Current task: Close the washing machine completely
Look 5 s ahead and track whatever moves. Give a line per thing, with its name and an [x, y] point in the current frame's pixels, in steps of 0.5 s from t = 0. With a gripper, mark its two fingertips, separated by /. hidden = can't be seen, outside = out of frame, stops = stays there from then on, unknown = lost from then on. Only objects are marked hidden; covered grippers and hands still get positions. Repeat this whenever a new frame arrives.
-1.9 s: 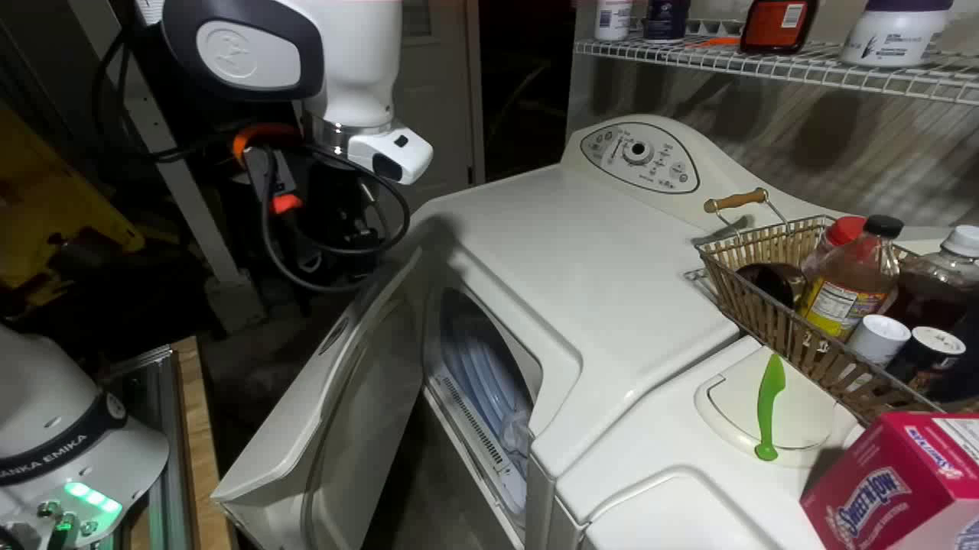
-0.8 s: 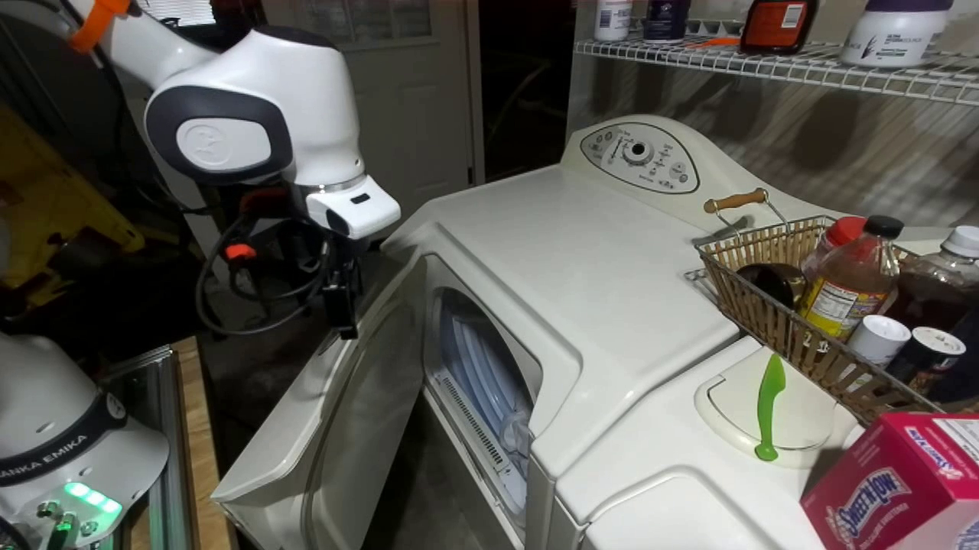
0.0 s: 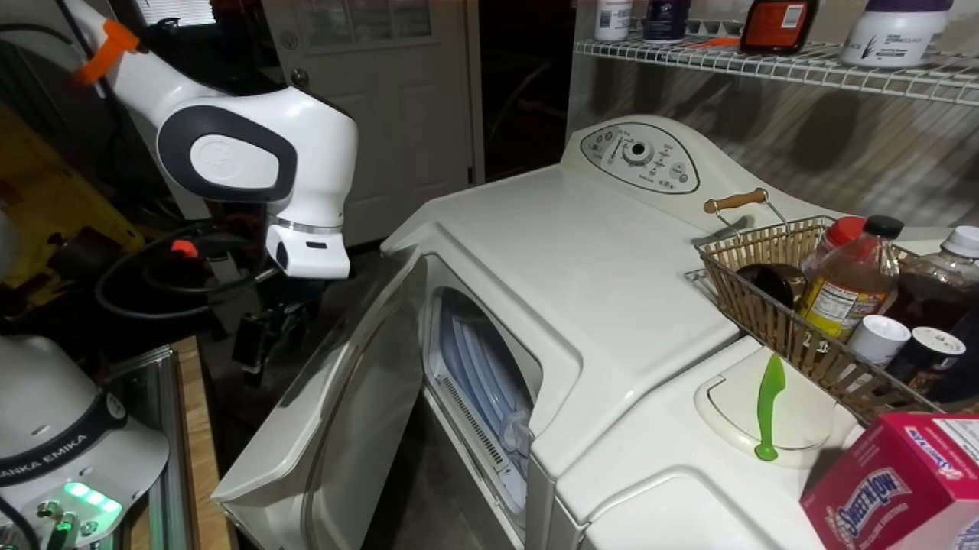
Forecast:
white washing machine door: [341, 417] [341, 417] [343, 418] [371, 418] [410, 412] [428, 406] [444, 398] [467, 386] [470, 383] [474, 380] [477, 379]
gripper: [258, 383]/[296, 353] [255, 384]/[292, 353] [270, 403]/[297, 364] [336, 410]/[350, 369] [386, 402]/[393, 362] [388, 412]/[393, 375] [409, 434]/[410, 417] [449, 427]/[448, 426] [461, 421]/[461, 420] [480, 430]/[479, 429] [489, 430]/[489, 430]

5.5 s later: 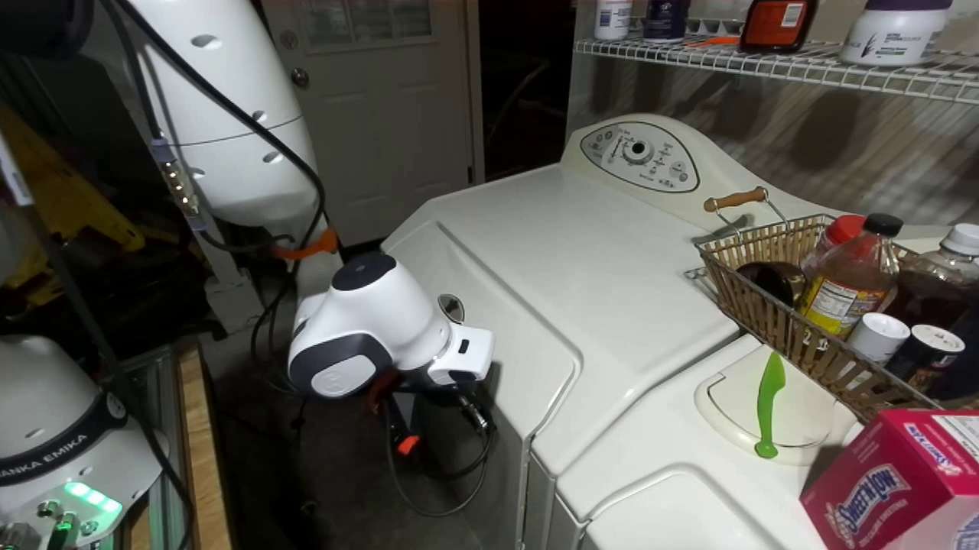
gripper: [491, 428]/[491, 428] [491, 428]/[491, 428] [492, 428]/[491, 427] [491, 427]/[491, 427] [490, 430]/[489, 430] [476, 449]/[476, 449] [473, 431]/[472, 430] [484, 417]/[484, 417] [488, 415]/[487, 415] [485, 433]/[478, 425] [448, 435]/[428, 407]

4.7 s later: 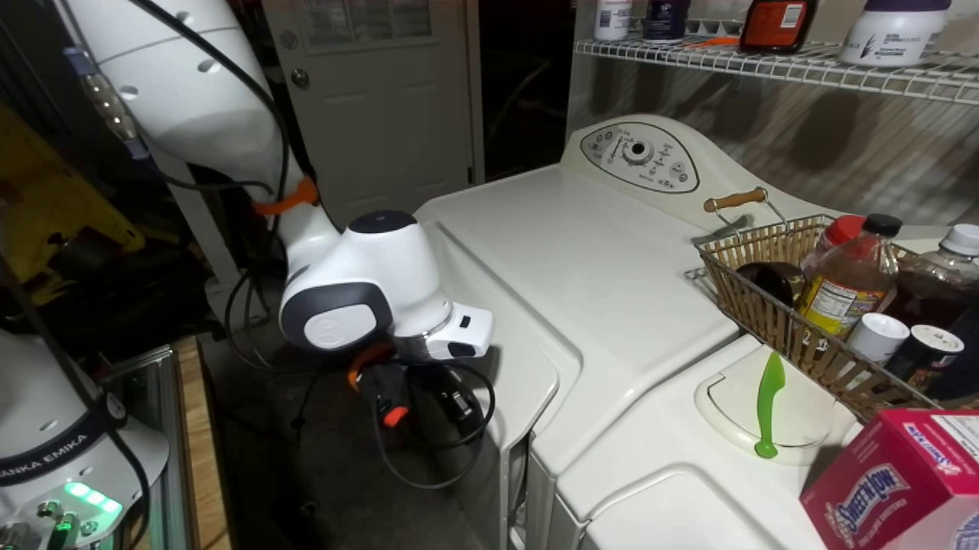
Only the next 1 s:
white washing machine door: [470, 383] [460, 391] [448, 397]
gripper: [472, 439]/[459, 421] [433, 410]/[408, 375] [397, 335]/[377, 304]

